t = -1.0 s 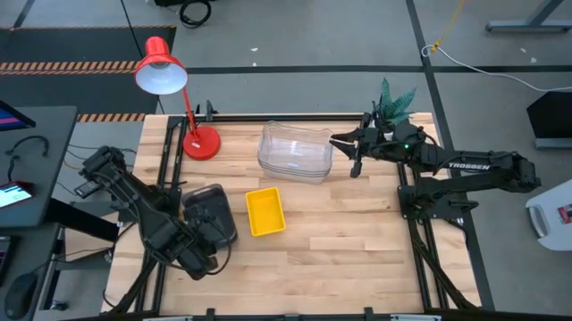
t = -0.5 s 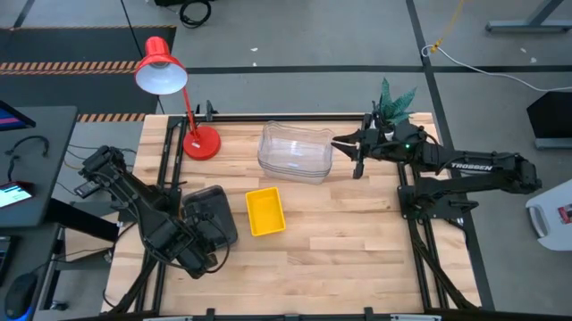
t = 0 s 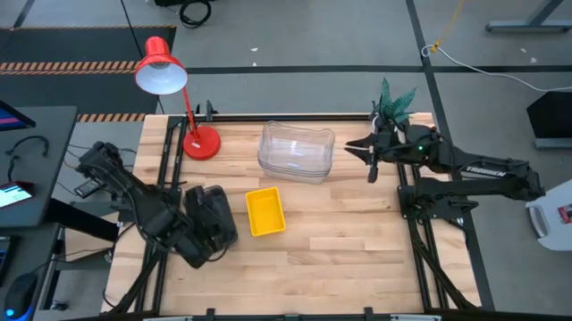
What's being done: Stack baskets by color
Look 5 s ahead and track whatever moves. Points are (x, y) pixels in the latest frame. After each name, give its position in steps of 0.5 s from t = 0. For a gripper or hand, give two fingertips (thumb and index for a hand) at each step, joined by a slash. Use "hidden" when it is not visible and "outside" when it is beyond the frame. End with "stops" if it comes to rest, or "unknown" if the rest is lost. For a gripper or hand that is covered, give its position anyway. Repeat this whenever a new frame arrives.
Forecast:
black basket: (211, 219) (212, 219) (218, 217) (224, 215) stops
robot's left gripper: (223, 210)/(227, 221) (207, 204)/(211, 209) (226, 211)/(228, 214) (244, 211)/(245, 213) (247, 204)/(248, 206) (245, 192)/(245, 192) (229, 176)/(229, 177) (223, 183)/(223, 183) (216, 199)/(216, 200) (216, 208)/(215, 210) (216, 208)/(215, 210)
robot's right gripper: (344, 148)/(344, 143) (353, 152)/(354, 148) (356, 153)/(356, 149) (356, 153)/(356, 149) (362, 154)/(363, 149) (361, 157)/(361, 153) (358, 160)/(359, 156) (358, 162)/(359, 158) (360, 157)/(360, 154) stops

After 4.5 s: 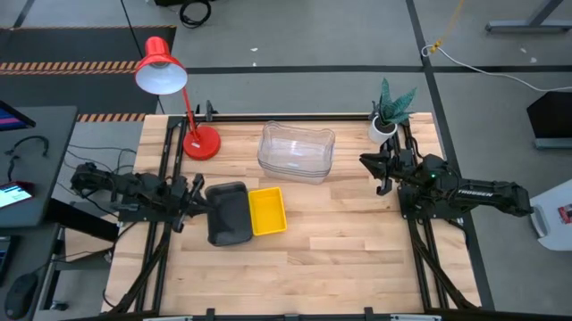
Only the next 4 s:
human hand: outside outside (2, 319)/(12, 309) (1, 314)/(11, 299) (0, 306)/(10, 286) (0, 302)/(9, 280) (0, 302)/(10, 281) (1, 293)/(14, 281) (1, 287)/(15, 281)

